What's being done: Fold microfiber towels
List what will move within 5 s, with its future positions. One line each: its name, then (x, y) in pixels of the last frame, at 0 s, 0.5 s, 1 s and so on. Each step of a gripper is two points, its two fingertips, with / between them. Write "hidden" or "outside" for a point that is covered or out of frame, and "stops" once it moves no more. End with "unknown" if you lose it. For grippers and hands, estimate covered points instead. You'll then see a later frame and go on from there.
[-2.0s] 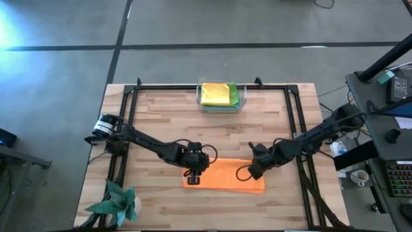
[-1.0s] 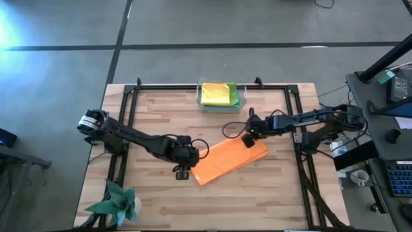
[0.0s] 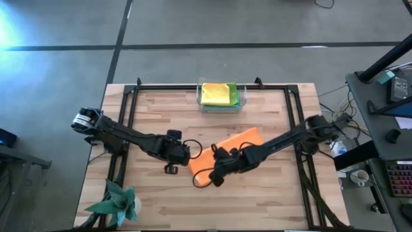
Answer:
orange microfiber towel: (227, 157) (227, 156) (231, 157) (243, 161) (247, 163) (247, 163) (247, 163) (246, 163) (240, 164) (234, 166) (234, 166)
robot's left gripper: (181, 149)/(180, 155) (172, 147)/(172, 153) (175, 147)/(175, 153) (178, 148)/(179, 154) (183, 149)/(183, 155) (188, 149)/(189, 156) stops
robot's right gripper: (216, 167)/(216, 167) (207, 175)/(208, 175) (215, 183)/(215, 183) (246, 192)/(246, 192) (252, 189)/(252, 188) (253, 159)/(253, 159) (247, 142)/(247, 142) (247, 137)/(248, 137) (232, 141)/(232, 141) (217, 139)/(217, 139) (226, 156)/(226, 156)

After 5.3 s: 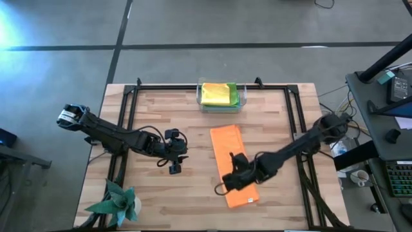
orange microfiber towel: (234, 166) (234, 166) (232, 166) (228, 167) (225, 167) stops
robot's left gripper: (188, 150)/(188, 156) (188, 150)/(188, 156) (188, 150)/(189, 156) (188, 150)/(189, 156) (189, 150)/(189, 156) (189, 141)/(191, 147) (200, 158)/(200, 165) (201, 176)/(200, 183) (204, 191)/(202, 198) (207, 196)/(205, 203) (209, 201)/(207, 208)
robot's right gripper: (232, 175)/(232, 175) (235, 189)/(235, 189) (231, 194)/(231, 194) (214, 192)/(214, 192) (217, 193)/(217, 193) (227, 194)/(227, 194) (243, 188)/(243, 188) (252, 185)/(252, 185) (253, 192)/(253, 188) (245, 207)/(243, 199) (240, 211)/(238, 202)

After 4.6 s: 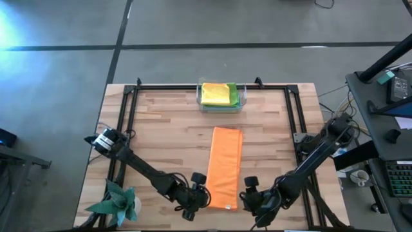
orange microfiber towel: (224, 168) (224, 168) (224, 168) (224, 167) (225, 166) (226, 162) (227, 156) (227, 152) stops
robot's left gripper: (207, 197)/(205, 204) (209, 201)/(207, 208) (207, 201)/(205, 207) (209, 201)/(207, 207) (211, 201)/(211, 201) (217, 192)/(217, 192) (221, 163)/(221, 163) (216, 145)/(216, 145) (216, 138)/(216, 139) (215, 134)/(216, 137) (215, 131)/(217, 136)
robot's right gripper: (244, 208)/(242, 200) (239, 211)/(237, 203) (235, 213)/(232, 205) (233, 207)/(232, 204) (235, 204)/(235, 204) (242, 194)/(242, 194) (241, 163)/(241, 163) (239, 143)/(239, 143) (239, 137)/(239, 137) (238, 134)/(240, 132) (244, 135)/(247, 130)

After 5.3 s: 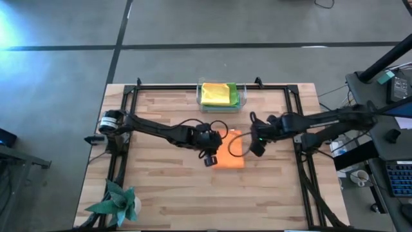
orange microfiber towel: (227, 150) (227, 150) (227, 150) (227, 150) (227, 150) (227, 150) (227, 150) (227, 151) (225, 146) (226, 143) (227, 140)
robot's left gripper: (216, 144)/(217, 149) (218, 161)/(218, 166) (218, 162)/(218, 169) (216, 161)/(217, 171) (216, 160)/(215, 170) (217, 161)/(217, 171) (217, 162)/(217, 166) (220, 162)/(220, 163) (217, 152)/(217, 152) (218, 138)/(218, 138) (221, 131)/(221, 131)
robot's right gripper: (255, 139)/(258, 135) (251, 158)/(253, 152) (243, 168)/(242, 159) (240, 171)/(239, 162) (238, 170)/(239, 162) (238, 170)/(239, 162) (239, 168)/(239, 164) (238, 166)/(238, 165) (237, 153)/(237, 153) (238, 138)/(238, 138) (244, 138)/(244, 138)

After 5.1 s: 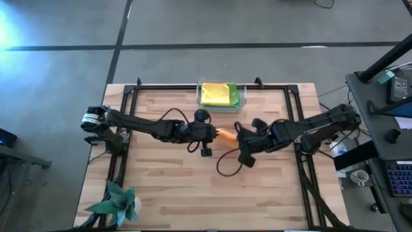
orange microfiber towel: (227, 140) (218, 146) (209, 153) (209, 153) (206, 161) stops
robot's left gripper: (220, 132)/(220, 132) (207, 142)/(207, 142) (196, 147)/(196, 147) (196, 144)/(196, 147) (188, 140)/(187, 147) (182, 151)/(183, 156) (184, 161)/(186, 165) (188, 165)/(189, 169) (188, 162)/(188, 163) (190, 153)/(190, 153) (189, 157)/(189, 158)
robot's right gripper: (243, 142)/(243, 142) (224, 163)/(224, 163) (211, 169)/(211, 169) (204, 167)/(205, 165) (205, 165)/(208, 159) (218, 153)/(219, 148) (216, 156)/(217, 151) (214, 152)/(214, 152) (216, 155)/(216, 155) (219, 165)/(219, 165) (218, 165)/(218, 165)

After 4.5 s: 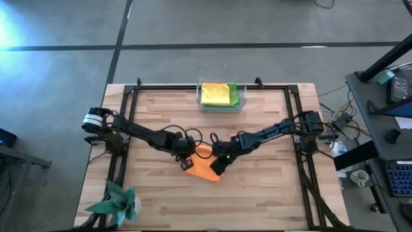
orange microfiber towel: (203, 162) (203, 163) (203, 163) (203, 164) (203, 164) (204, 164) (204, 164) (204, 163) (207, 159) (213, 141) (220, 114)
robot's left gripper: (190, 153)/(190, 153) (189, 157)/(189, 158) (184, 148)/(185, 155) (183, 135)/(185, 142) (183, 142)/(186, 147) (187, 144)/(189, 149) (189, 146)/(191, 151) (192, 146)/(194, 150) (194, 147)/(194, 147) (203, 134)/(203, 134) (207, 105)/(207, 105)
robot's right gripper: (219, 165)/(219, 165) (218, 165)/(218, 165) (222, 156)/(222, 156) (235, 147)/(235, 147) (232, 149)/(234, 148) (226, 153)/(230, 152) (220, 155)/(224, 153) (218, 155)/(220, 154) (217, 153)/(217, 153) (223, 134)/(223, 133) (232, 107)/(232, 107)

